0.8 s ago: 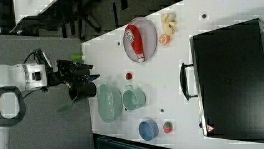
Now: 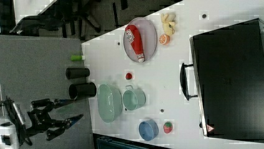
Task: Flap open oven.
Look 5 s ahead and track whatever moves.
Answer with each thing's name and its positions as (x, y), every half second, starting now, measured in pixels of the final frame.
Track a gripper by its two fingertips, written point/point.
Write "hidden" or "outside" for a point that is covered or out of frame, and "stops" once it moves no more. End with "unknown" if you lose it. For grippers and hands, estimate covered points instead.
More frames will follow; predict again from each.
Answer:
oven door with black handle: (195, 81) (195, 81) (195, 81) (195, 81) (195, 81) (195, 81) (195, 81) (193, 81) (190, 81) (187, 81) (187, 80)
black robot gripper: (75, 100)/(84, 115) (94, 101)/(100, 111) (113, 102)/(116, 107) (142, 96)/(145, 100) (174, 89)/(178, 91) (185, 86)/(186, 88) (192, 86)/(191, 87) (192, 84)/(191, 85) (184, 82)/(184, 83) (176, 80)/(177, 81) (170, 78)/(171, 80)

